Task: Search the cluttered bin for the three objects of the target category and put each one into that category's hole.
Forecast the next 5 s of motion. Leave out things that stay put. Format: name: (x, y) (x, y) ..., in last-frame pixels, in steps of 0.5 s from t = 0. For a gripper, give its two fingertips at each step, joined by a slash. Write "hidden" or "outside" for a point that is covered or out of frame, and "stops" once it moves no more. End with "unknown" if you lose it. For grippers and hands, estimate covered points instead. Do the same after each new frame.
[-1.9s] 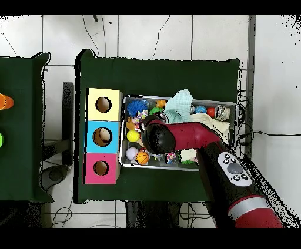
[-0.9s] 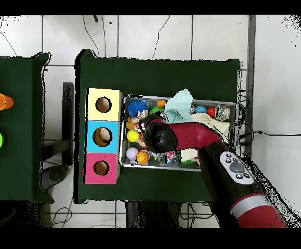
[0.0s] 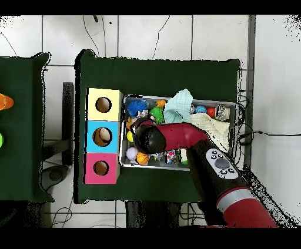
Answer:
gripper: (137, 122)/(144, 117) (138, 128)/(145, 123) (144, 130)/(148, 127) (148, 125)/(148, 125) (144, 124)/(151, 120) (142, 122)/(150, 117) (140, 119)/(148, 115) (138, 112)/(146, 108) (138, 108)/(147, 104) (134, 112)/(142, 107) (135, 121)/(143, 117)

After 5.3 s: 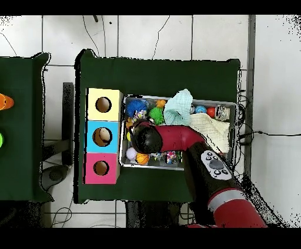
gripper: (136, 125)/(144, 120) (138, 126)/(146, 121) (140, 126)/(148, 122) (138, 126)/(146, 122) (139, 123)/(142, 122) (137, 122)/(137, 122) (138, 116)/(138, 116) (143, 107)/(143, 107) (144, 105)/(144, 104) (138, 110)/(147, 106) (133, 118)/(142, 114)

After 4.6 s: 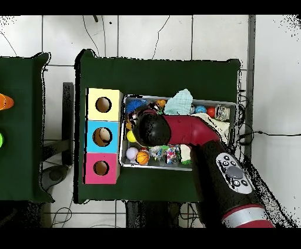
multicolored crumpled wrapper: (140, 118) (140, 118) (140, 118) (140, 118) (140, 118) (140, 119) (140, 120) (140, 123) stops
gripper: (137, 111)/(146, 106) (132, 120)/(141, 116) (134, 127)/(142, 123) (137, 128)/(145, 124) (139, 124)/(147, 120) (138, 117)/(146, 113) (135, 117)/(143, 114) (133, 121)/(141, 117) (135, 124)/(142, 120) (141, 122)/(141, 122) (143, 120)/(143, 120)

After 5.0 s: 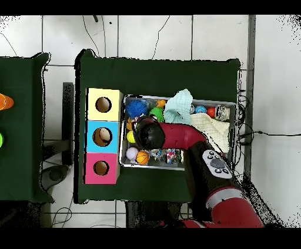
multicolored crumpled wrapper: (141, 124) (142, 122) (142, 117) (141, 112) (134, 105) (122, 94) (113, 96) (103, 102) (98, 106) (98, 108) (100, 108)
gripper: (143, 120)/(143, 120) (143, 118)/(143, 118) (145, 115)/(145, 115) (143, 110)/(143, 110) (137, 104)/(137, 104) (125, 94)/(125, 94) (117, 95)/(117, 95) (107, 100)/(107, 100) (101, 107)/(101, 107) (100, 111)/(100, 111) (102, 111)/(102, 111)

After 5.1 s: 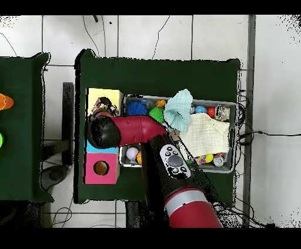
multicolored crumpled wrapper: (100, 108) (102, 105) stops
gripper: (103, 110)/(103, 110) (108, 106)/(108, 106) (110, 104)/(110, 104) (109, 104)/(109, 104) (108, 106)/(108, 106) (107, 107)/(107, 107) (108, 107)/(108, 107) (108, 106)/(108, 106) (108, 106)/(108, 106) (108, 107)/(108, 107) (105, 109)/(105, 109)

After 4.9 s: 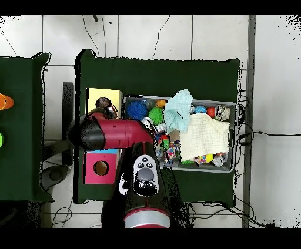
gripper: (106, 109)/(106, 109) (105, 106)/(105, 106) (114, 103)/(114, 103) (139, 106)/(139, 106) (169, 115)/(169, 115) (182, 117)/(182, 117) (178, 124)/(178, 124) (174, 133)/(174, 133) (172, 142)/(179, 135) (173, 144)/(179, 137) (169, 149)/(174, 142)

